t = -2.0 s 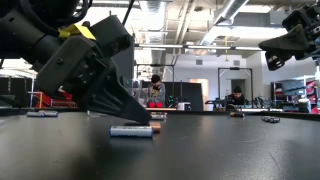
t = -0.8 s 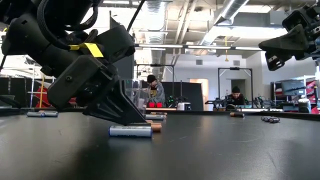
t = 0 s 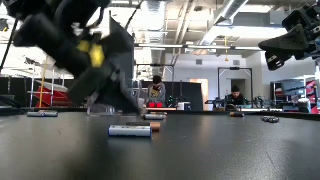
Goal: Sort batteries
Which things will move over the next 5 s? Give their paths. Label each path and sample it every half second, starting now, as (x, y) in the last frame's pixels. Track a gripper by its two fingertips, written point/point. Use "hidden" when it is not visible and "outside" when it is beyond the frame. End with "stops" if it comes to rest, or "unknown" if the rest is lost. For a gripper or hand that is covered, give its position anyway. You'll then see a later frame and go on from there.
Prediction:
black and copper battery: (131, 112) (126, 90) (121, 69) (120, 89) (117, 109) (116, 113) stops
left gripper: (138, 114)/(137, 111) (132, 93)/(130, 91) (125, 72)/(123, 71) (123, 91)/(120, 90) (120, 108)/(118, 107) (121, 111)/(116, 110) (122, 82)/(117, 79) (130, 27)/(126, 32) (156, 22)/(152, 30) (179, 49)/(172, 59) (203, 50)/(195, 62)

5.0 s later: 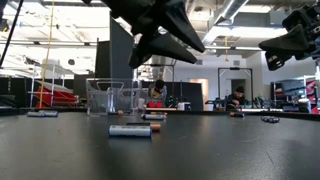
black and copper battery: (143, 127) (143, 127) (143, 127) (143, 127) (143, 127) (143, 127) (143, 127) (143, 127) (143, 127) (139, 105) (132, 67)
left gripper: (203, 50)/(195, 62) (206, 53)/(194, 64) (162, 85)/(155, 87) (145, 101)/(142, 99) (142, 108)/(139, 106) (148, 114)/(144, 111) (155, 123)/(150, 119) (159, 125)/(155, 122) (164, 128)/(160, 124) (158, 107)/(154, 104) (146, 70)/(143, 69)

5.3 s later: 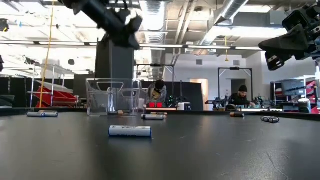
black and copper battery: (127, 45) (127, 67) (126, 89) (126, 111) stops
left gripper: (138, 48)/(135, 48) (135, 69)/(132, 69) (133, 90)/(129, 89) (130, 111)/(126, 109) (126, 83)/(123, 83) (123, 56)/(120, 56) (119, 50)/(116, 51) (115, 60)/(112, 60) (111, 69)/(108, 70) (114, 69)/(111, 70) (119, 68)/(115, 68)
right gripper: (259, 45)/(261, 48) (259, 45)/(261, 48) (259, 45)/(261, 48) (259, 45)/(261, 48) (259, 45)/(261, 48) (259, 45)/(261, 48) (258, 44)/(260, 46) (257, 41)/(260, 44) (256, 39)/(259, 41) (276, 38)/(280, 40) (301, 38)/(306, 39)

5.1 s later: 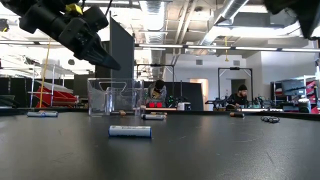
clear plastic bin: hidden hidden hidden hidden hidden (301, 66) (267, 39) (244, 63) (221, 87) (212, 93) (213, 87)
left gripper: (119, 67)/(115, 68) (120, 68)/(116, 68) (120, 68)/(116, 69) (120, 68)/(117, 69) (121, 67)/(117, 68) (122, 68)/(118, 69) (124, 67)/(120, 68) (124, 62)/(120, 64) (124, 56)/(121, 59) stops
right gripper: (306, 37)/(311, 39) outside outside outside outside outside (252, 53)/(249, 53) (229, 72)/(227, 71) (207, 91)/(205, 90) (199, 98)/(197, 98) (202, 99)/(199, 98)

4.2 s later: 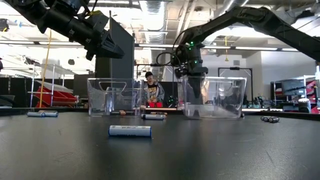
clear plastic bin: (212, 97) (213, 91) (214, 90) (217, 96) (215, 96) stops
left gripper: (124, 54)/(121, 57) (123, 56)/(120, 59) (122, 57)/(119, 60) (122, 57)/(119, 60) (122, 58)/(119, 61) (121, 59)/(118, 62) (119, 56)/(117, 59) (118, 53)/(115, 56) (102, 36)/(103, 42) (98, 43)/(97, 48) (97, 43)/(97, 49)
right gripper: (198, 98)/(196, 98) (200, 99)/(198, 98) (201, 99)/(198, 98) (198, 99)/(196, 98) (198, 97)/(196, 96) (204, 86)/(201, 85) (218, 62)/(215, 62) (231, 39)/(230, 38) (266, 64)/(263, 62) (287, 83)/(282, 83) (290, 82)/(276, 84)

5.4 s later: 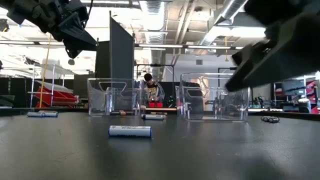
silver and blue battery: (130, 132) (121, 131) (115, 130) (116, 130) (134, 99) (157, 30) (192, 61) (197, 84) (202, 107) (204, 113) (205, 114)
left gripper: (97, 43)/(97, 49) (89, 51)/(90, 57) (89, 51)/(91, 57) (89, 48)/(90, 55) (79, 28)/(82, 36) (71, 26)/(74, 34) (75, 29)/(76, 37) (78, 36)/(79, 42) (81, 42)/(81, 47) (79, 39)/(79, 43) (76, 34)/(76, 38)
right gripper: (240, 84)/(228, 88) (143, 135)/(148, 125) (99, 132)/(106, 127) (105, 129)/(109, 127) (125, 100)/(128, 98) (151, 29)/(153, 31) (187, 62)/(189, 63) (194, 84)/(195, 85) (200, 107)/(202, 107) (204, 101)/(203, 101) (208, 89)/(203, 89)

